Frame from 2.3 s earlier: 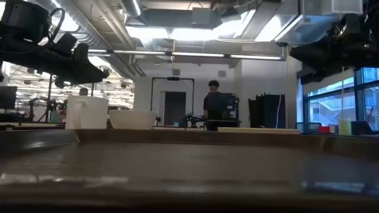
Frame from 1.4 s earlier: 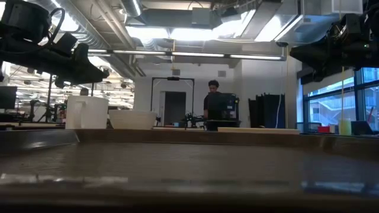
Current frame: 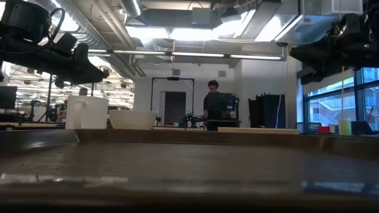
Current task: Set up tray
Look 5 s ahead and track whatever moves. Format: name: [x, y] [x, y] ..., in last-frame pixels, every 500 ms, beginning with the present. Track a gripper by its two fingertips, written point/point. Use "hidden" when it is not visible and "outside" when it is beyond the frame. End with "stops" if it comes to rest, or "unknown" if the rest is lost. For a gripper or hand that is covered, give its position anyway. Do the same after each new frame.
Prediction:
white mug: [86, 114] [86, 114] [86, 114] [86, 114] [86, 114] [86, 114] [86, 114] [86, 114] [89, 111] [102, 91] [124, 51]
robot's left gripper: [103, 81]/[107, 78] [103, 81]/[107, 77] [103, 81]/[107, 78] [103, 79]/[107, 76] [104, 77]/[108, 73] [102, 65]/[105, 62] [87, 90]/[95, 88] [79, 105]/[87, 104] [79, 111]/[81, 110] [105, 81]/[105, 81] [140, 46]/[139, 46]
robot's right gripper: [290, 52]/[289, 54] [290, 52]/[289, 54] [289, 53]/[288, 55] [289, 53]/[288, 55] [288, 56]/[287, 58] [287, 59]/[287, 61] [288, 61]/[288, 63] [288, 61]/[288, 63] [288, 61]/[288, 63] [287, 66]/[288, 68] [287, 66]/[288, 68]

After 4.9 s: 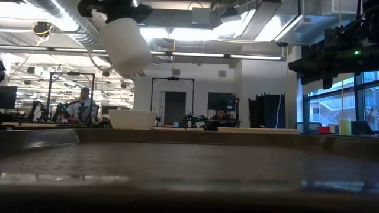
white mug: [124, 47] [113, 80] [110, 106] [114, 111] [119, 113] stops
robot's left gripper: [138, 42]/[138, 42] [139, 76]/[139, 76] [142, 95]/[141, 95] [144, 106]/[143, 106] [160, 98]/[147, 99] [157, 54]/[147, 51] [155, 18]/[156, 17] [143, 14]/[145, 10] [134, 43]/[137, 38] stops
robot's right gripper: [287, 66]/[288, 68] [287, 71]/[287, 73] [287, 72]/[287, 73] [287, 72]/[287, 73] [287, 72]/[287, 73] [287, 70]/[287, 72] [287, 69]/[287, 71] [292, 25]/[291, 38] [267, 69]/[278, 78] [274, 106]/[287, 108] [279, 124]/[292, 124]

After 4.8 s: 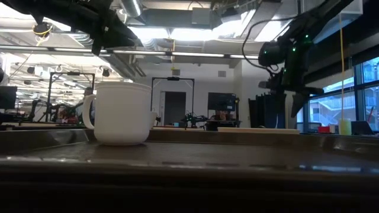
cream ribbed plate: [258, 131] [258, 131] [252, 121] [246, 111] [245, 31] [255, 16] [284, 63] [293, 119] [295, 143] stops
robot's left gripper: [135, 44]/[137, 38] [135, 44]/[137, 38] [135, 43]/[137, 39] [134, 40]/[136, 36] [132, 36]/[134, 31] [132, 36]/[134, 32] [132, 36]/[134, 32] [131, 39]/[133, 36] [131, 40]/[133, 36] [131, 40]/[133, 36] [125, 55]/[127, 53]
robot's right gripper: [277, 117]/[291, 118] [274, 132]/[287, 133] [280, 137]/[283, 137] [272, 118]/[272, 118] [260, 50]/[260, 50] [270, 46]/[270, 46] [285, 102]/[285, 102] [300, 130]/[300, 130] [299, 132]/[299, 133] [304, 121]/[305, 124] [211, 33]/[215, 41]

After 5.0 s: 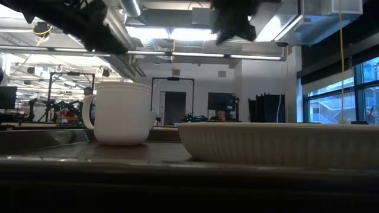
white ridged bowl: [133, 121] [133, 121] [133, 121] [133, 120] [139, 112] [174, 53] [210, 20] [240, 32] [270, 54] [297, 73] [312, 85]
robot's left gripper: [125, 55]/[127, 53] [120, 86]/[121, 87] [133, 103]/[131, 104] [131, 116]/[128, 118] [131, 113]/[130, 113] [165, 50]/[165, 50] outside [237, 4]/[237, 4] [242, 20]/[242, 20] [251, 60]/[251, 60] [270, 71]/[270, 71]
robot's right gripper: [211, 33]/[215, 41] outside outside outside outside outside/[217, 3] [233, 18]/[238, 22] [253, 27]/[257, 29] [253, 30]/[258, 32] stops

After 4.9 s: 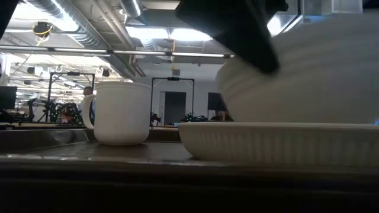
white ridged bowl: [312, 83] [316, 93] [316, 96] stops
folded beige napkin: hidden hidden hidden hidden hidden hidden hidden hidden hidden [6, 118] [17, 30]
robot's left gripper: [269, 66]/[269, 66] [271, 76]/[268, 75] [267, 72]/[257, 69] [229, 18]/[220, 10] outside [12, 16]/[4, 6] outside outside outside outside outside
robot's right gripper: [251, 29]/[256, 32] [251, 29]/[256, 32] [251, 29]/[256, 32] [252, 29]/[257, 32] [256, 30]/[260, 32] [257, 40]/[261, 42] [257, 48]/[261, 50] stops

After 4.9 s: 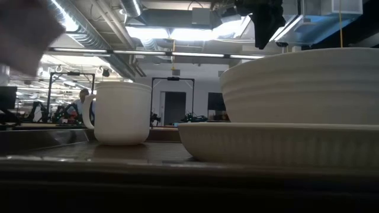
folded beige napkin: [19, 36] [9, 7] [29, 46] [49, 86] [63, 111] [65, 113] [66, 114] [70, 118] [72, 121] stops
robot's left gripper: outside outside outside [47, 61]/[46, 59] [70, 94]/[70, 94] [48, 104]/[48, 102] [72, 103]/[72, 93] [77, 85]/[75, 58] [71, 105]/[71, 96] [90, 15]/outside outside
robot's right gripper: [257, 48]/[260, 50] [257, 48]/[260, 50] [257, 48]/[260, 50] [257, 48]/[260, 50] [257, 48]/[260, 49] [257, 48]/[260, 49] [256, 48]/[260, 49] [247, 46]/[251, 48] [247, 44]/[251, 47] [247, 44]/[251, 46] [243, 42]/[247, 45]

